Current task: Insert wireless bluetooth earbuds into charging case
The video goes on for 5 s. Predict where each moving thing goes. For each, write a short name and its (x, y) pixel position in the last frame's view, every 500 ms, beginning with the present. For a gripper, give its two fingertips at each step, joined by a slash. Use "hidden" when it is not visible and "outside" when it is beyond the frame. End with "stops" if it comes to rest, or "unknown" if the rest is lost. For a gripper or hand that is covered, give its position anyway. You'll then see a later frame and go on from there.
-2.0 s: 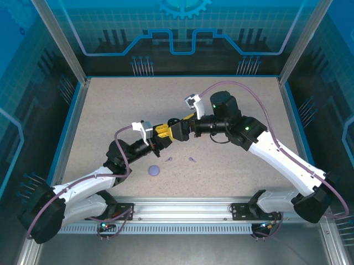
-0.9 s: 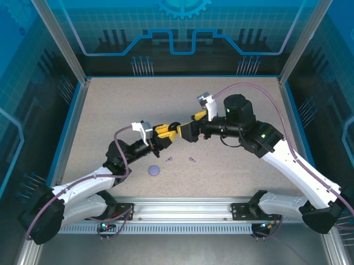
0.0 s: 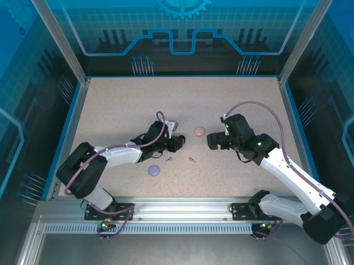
purple round charging case: (154, 171) (154, 171) (154, 171) (154, 171) (154, 171) hidden hidden hidden (154, 171) hidden (181, 147)
robot's left gripper: (180, 140)/(182, 141) (184, 141)/(186, 141) (176, 142)/(183, 142) (150, 124)/(162, 124) (115, 125)/(135, 124) (101, 124)/(122, 122) (100, 125)/(121, 123) (100, 125)/(121, 123) (100, 125)/(121, 123) (100, 125)/(121, 123) (126, 123)/(141, 122)
robot's right gripper: (212, 136)/(233, 134) (213, 137)/(234, 135) (213, 138)/(234, 135) (194, 140)/(214, 132) (162, 163)/(174, 146) (153, 172)/(162, 156) (152, 175)/(159, 161) (152, 176)/(158, 164) (152, 176)/(157, 166) (158, 173)/(163, 164) (178, 153)/(183, 144)

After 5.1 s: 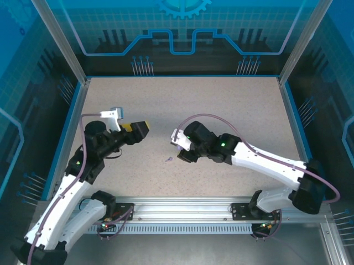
purple round charging case: (181, 147) hidden hidden hidden hidden hidden (174, 131) (172, 131) stops
robot's left gripper: (134, 124)/(147, 123) (164, 133)/(171, 133) (177, 140)/(182, 141) (180, 141)/(183, 142) (182, 143)/(184, 143) (179, 138)/(181, 139) (173, 130)/(175, 134) stops
robot's right gripper: (180, 151)/(185, 141) (182, 145)/(186, 134) (180, 144)/(185, 133) (179, 145)/(184, 134) (179, 145)/(184, 134) (186, 146)/(198, 125) (191, 140)/(203, 120) (177, 131)/(187, 110) (175, 128)/(185, 107) (174, 124)/(185, 104) (173, 120)/(184, 100)

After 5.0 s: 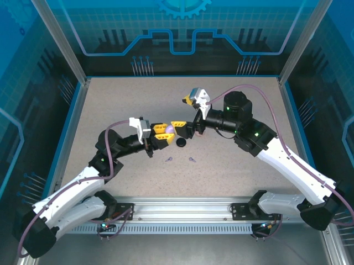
purple round charging case: (171, 130) (172, 131) (172, 130) (171, 130) (171, 129) (171, 128) (171, 129) (172, 132) (171, 134) (169, 137) (168, 137)
robot's left gripper: (172, 128)/(174, 132) (172, 128)/(173, 133) (172, 129)/(173, 133) (171, 128)/(173, 132) (171, 127)/(173, 131) (171, 127)/(173, 131) (172, 128)/(173, 132) (171, 132)/(173, 136) (171, 134)/(172, 138) (169, 136)/(170, 140) (166, 137)/(168, 141)
robot's right gripper: (173, 120)/(184, 100) (177, 128)/(187, 106) (174, 131)/(182, 110) (173, 127)/(183, 106) (174, 125)/(183, 104) (174, 120)/(184, 100) (180, 120)/(189, 99) (193, 124)/(208, 110) (197, 143)/(212, 140) (188, 152)/(199, 149) (167, 152)/(179, 147)

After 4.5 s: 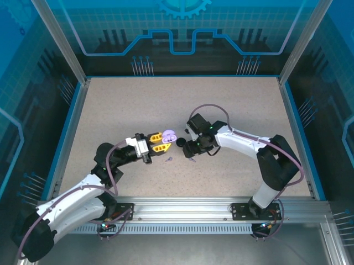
robot's right gripper: (187, 152)/(199, 149) (167, 152)/(179, 147) (165, 156)/(177, 151) (168, 159)/(178, 153) (171, 159)/(180, 154) (168, 157)/(176, 153) (170, 159)/(176, 156) (172, 159)/(176, 157) (181, 150)/(185, 148) (194, 123)/(197, 121) (185, 122)/(188, 119)

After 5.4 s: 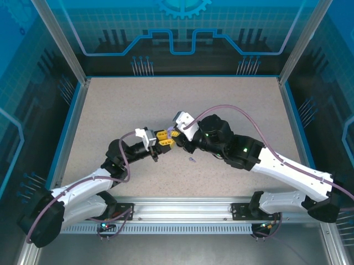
purple round charging case: (173, 133) (172, 132) (172, 133) (171, 132) (166, 131) stops
robot's left gripper: (174, 133)/(175, 137) (174, 133)/(175, 137) (174, 133)/(175, 136) (173, 132)/(175, 136) (164, 132)/(167, 135) stops
robot's right gripper: (173, 130)/(176, 126) (170, 129)/(173, 125) (169, 130)/(172, 126) (170, 128)/(173, 124) (199, 126)/(203, 125) (202, 158)/(205, 157) (201, 161)/(207, 159) (200, 163)/(209, 160) (202, 164)/(210, 162) (204, 164)/(211, 162) (201, 160)/(207, 158)

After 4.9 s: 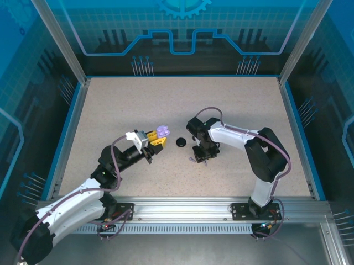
purple round charging case: (163, 131) (163, 131) (163, 131) (164, 131) (169, 131) stops
purple earbud: (206, 163) (206, 163) (206, 163) hidden (180, 134) (169, 131) (168, 132) stops
robot's left gripper: (162, 133)/(165, 136) (162, 133)/(165, 136) (162, 133)/(165, 136) (163, 133)/(166, 136) (169, 133)/(171, 136) stops
robot's right gripper: (201, 160)/(208, 158) (201, 162)/(207, 160) (202, 161)/(205, 161) (199, 142)/(202, 141) (181, 131)/(183, 129) (169, 130)/(172, 127) (168, 129)/(171, 127) (168, 129)/(170, 127) (167, 130)/(170, 128) (166, 133)/(171, 129) (187, 124)/(198, 118)

